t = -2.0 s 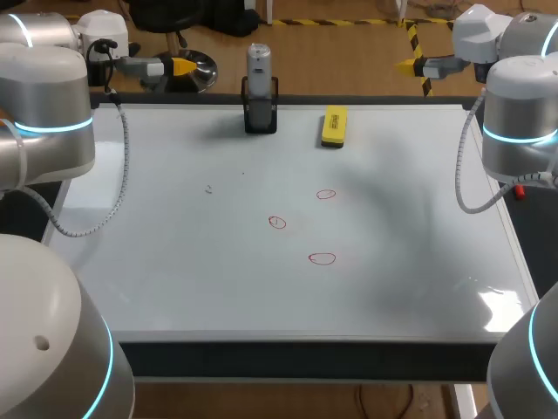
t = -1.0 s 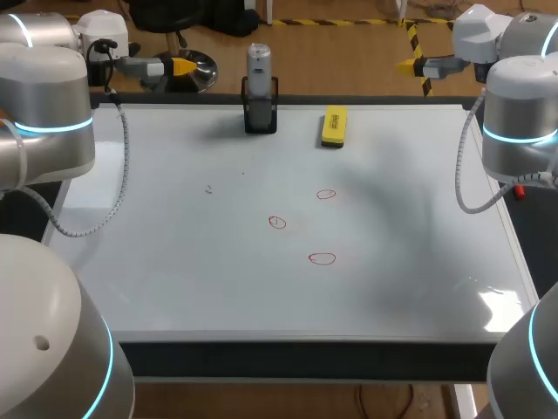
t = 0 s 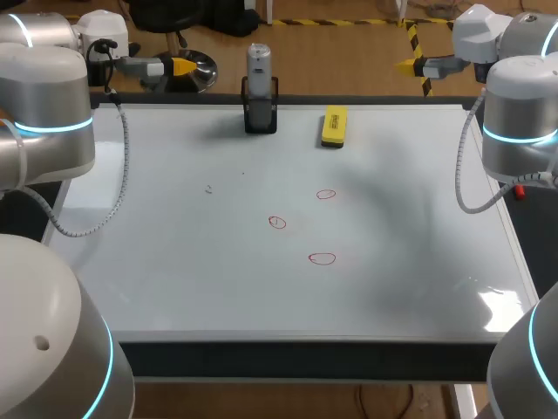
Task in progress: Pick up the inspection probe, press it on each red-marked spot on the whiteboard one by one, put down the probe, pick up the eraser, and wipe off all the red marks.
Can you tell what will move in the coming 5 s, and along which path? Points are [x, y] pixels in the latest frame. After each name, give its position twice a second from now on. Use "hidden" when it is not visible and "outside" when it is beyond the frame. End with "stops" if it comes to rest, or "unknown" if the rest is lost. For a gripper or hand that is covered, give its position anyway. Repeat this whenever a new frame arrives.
robot's left gripper: [164, 55] [188, 53] [213, 48] [239, 53] [257, 62] [265, 70] [267, 75] [270, 77] stops

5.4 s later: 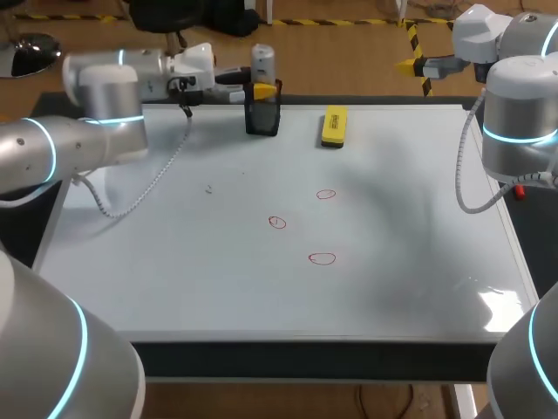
gray inspection probe: [262, 86] [261, 74] [259, 61] [254, 38] [239, 23] [217, 32] [203, 52] [195, 73] [193, 82] [190, 86] [189, 85]
robot's left gripper: [268, 79] [267, 70] [263, 50] [259, 25] [242, 7] [219, 17] [206, 38] [197, 61] [195, 71] [191, 74] [191, 73]

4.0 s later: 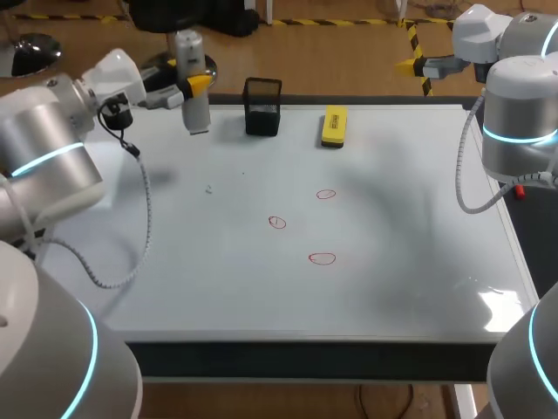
robot's right gripper: [423, 47] [423, 47] [423, 47] [416, 49] [398, 54] [367, 61] [356, 80] [350, 90] [347, 105] [346, 109] [342, 117]

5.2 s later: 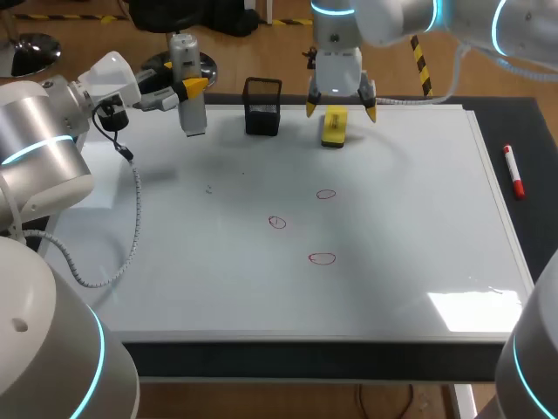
yellow whiteboard eraser: [334, 127] [334, 127] [334, 127] [336, 124] [337, 122] [348, 112] [373, 90] [397, 83] [420, 87] [441, 95] [448, 96]
robot's right gripper: [342, 118] [341, 119] [337, 121] [337, 124] [340, 125] [348, 112] [377, 89] [403, 78] [426, 85] [448, 93] [458, 96]

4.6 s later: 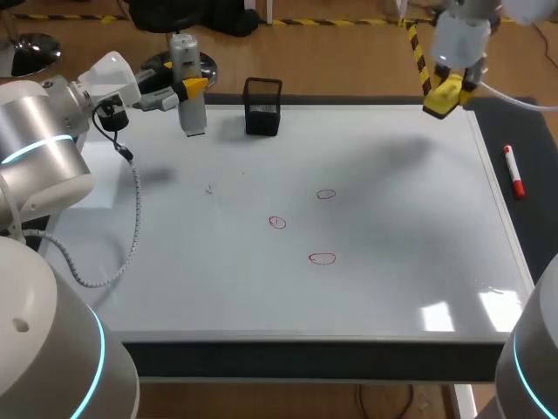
gray inspection probe: [189, 85] [189, 85] [189, 85] [198, 90] [216, 110] [241, 131] [255, 150] [265, 166] [271, 175] [275, 179] [274, 180]
robot's left gripper: [191, 73] [191, 73] [191, 73] [199, 76] [220, 98] [248, 119] [265, 141] [269, 155] [277, 164] [282, 169] [281, 172]

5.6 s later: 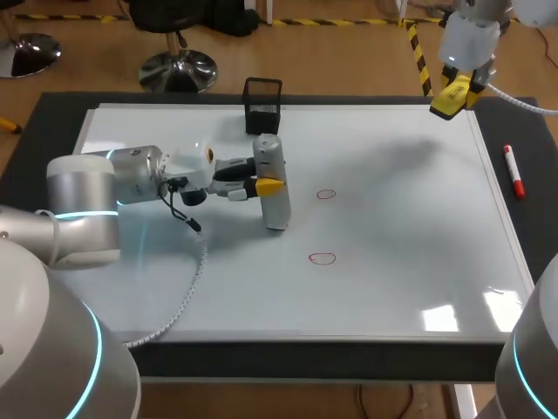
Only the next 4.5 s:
gray inspection probe: [273, 182] [271, 162] [264, 141] [242, 120] [215, 104] [197, 96] [189, 93] stops
yellow whiteboard eraser: [452, 97] [452, 97] [452, 97] [452, 97] [452, 97] [452, 97] [452, 97] [452, 97] [436, 112] [391, 132]
robot's left gripper: [277, 172] [278, 157] [269, 129] [247, 109] [217, 91] [197, 84] [190, 82] stops
robot's right gripper: [459, 96] [459, 96] [459, 96] [459, 96] [459, 96] [459, 96] [459, 96] [459, 96] [443, 110] [394, 127]

